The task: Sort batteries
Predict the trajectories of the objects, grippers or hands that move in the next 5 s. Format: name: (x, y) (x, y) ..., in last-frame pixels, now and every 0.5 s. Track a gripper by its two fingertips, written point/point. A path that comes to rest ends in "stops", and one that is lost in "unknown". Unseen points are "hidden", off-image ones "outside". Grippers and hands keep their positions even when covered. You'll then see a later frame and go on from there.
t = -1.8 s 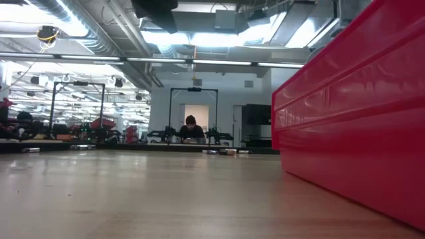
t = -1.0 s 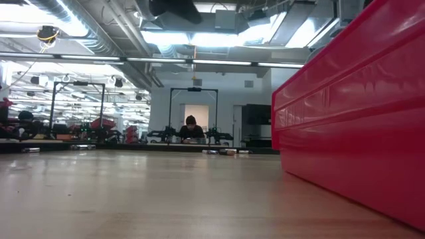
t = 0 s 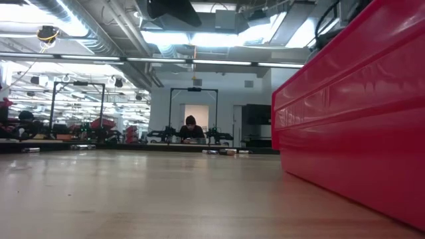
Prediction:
robot's left gripper: (199, 25)/(207, 1) (199, 26)/(208, 2) (199, 26)/(208, 2) (198, 26)/(207, 3) (199, 27)/(208, 4) (200, 29)/(209, 7) (202, 28)/(211, 5) (210, 24)/(218, 2) (210, 24)/(217, 1) (213, 21)/outside (214, 20)/outside
robot's right gripper: (408, 138)/(410, 135) outside outside outside (404, 163)/(405, 163) (341, 86)/(341, 88) (341, 22)/(340, 28) (332, 80)/(330, 86) (339, 70)/(335, 77) (330, 109)/(337, 110) (324, 136)/(336, 138)

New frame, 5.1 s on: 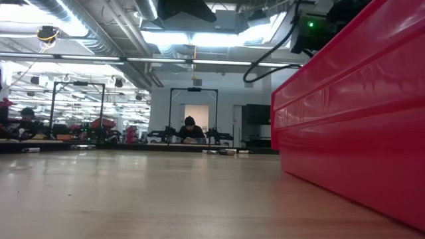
robot's left gripper: (214, 20)/outside (214, 21)/outside (214, 21)/outside (212, 22)/outside (192, 32)/(202, 10) (189, 35)/(195, 15) (190, 34)/(193, 15) (194, 36)/(195, 17) (204, 53)/(212, 39) (197, 59)/(202, 47) (195, 60)/(199, 48)
robot's right gripper: (322, 139)/(337, 141) (314, 171)/(332, 170) (322, 170)/(324, 170) (299, 139)/(302, 139) (306, 93)/(308, 95) (311, 73)/(315, 80) (306, 64)/(309, 74) (331, 56)/(332, 61) (365, 107)/(365, 106) (409, 123)/(401, 124) outside

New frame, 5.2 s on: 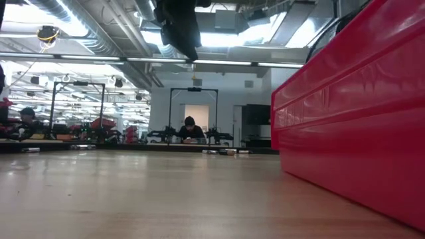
robot's right gripper: outside outside outside outside outside outside outside outside (417, 160)/(418, 160) (340, 99)/(340, 101) (326, 60)/(324, 65)

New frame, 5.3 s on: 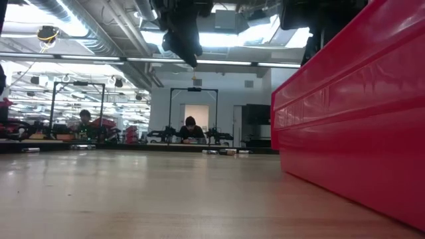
robot's left gripper: (195, 66)/(199, 56) (195, 66)/(198, 55) (157, 79)/(160, 72) (143, 84)/(147, 80) (163, 83)/(170, 77) (165, 81)/(172, 75) (164, 80)/(170, 73) (163, 79)/(169, 72) (164, 79)/(170, 72) (168, 79)/(174, 71) (168, 79)/(174, 71)
robot's right gripper: (324, 70)/(322, 75) (343, 67)/(337, 79) (339, 54)/(334, 65) (341, 62)/(340, 67) (409, 103)/(408, 106) (414, 119)/(407, 121) (415, 122)/(404, 123) outside/(415, 132) outside/(408, 133) outside/(403, 139) outside

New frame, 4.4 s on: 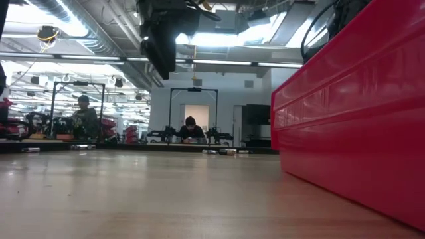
red plastic bin: (361, 116) (361, 116) (361, 116) (361, 116) (361, 116) (361, 116) (361, 116) (361, 116) (361, 116) (356, 116) (336, 118)
robot's left gripper: (166, 79)/(172, 72) (168, 79)/(174, 71) (167, 79)/(174, 71) (166, 78)/(172, 70) (167, 77)/(172, 69) (167, 77)/(172, 70) (170, 77)/(176, 69) (170, 77)/(176, 69) (170, 77)/(176, 69) (163, 77)/(167, 69) (164, 58)/(168, 50)
robot's right gripper: outside/(402, 136) outside outside outside outside outside outside outside outside outside (385, 150)/(384, 150)

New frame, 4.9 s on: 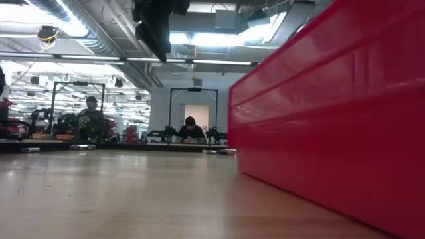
robot's left gripper: (164, 62)/(168, 54) (164, 55)/(168, 46) (167, 53)/(171, 44) (180, 41)/(183, 29) (182, 45)/(185, 33) (182, 46)/(186, 33) (187, 48)/(193, 36) (176, 43)/(184, 33) (168, 45)/(177, 36) stops
robot's right gripper: (401, 158)/(400, 158) (358, 127)/(357, 127) (350, 107)/(349, 107) (321, 49)/(322, 51) (348, 69)/(347, 72) (358, 56)/(353, 71) (264, 62)/(267, 71) (220, 102)/(225, 106) (223, 130)/(235, 130) (227, 122)/(238, 123) (227, 117)/(238, 117)

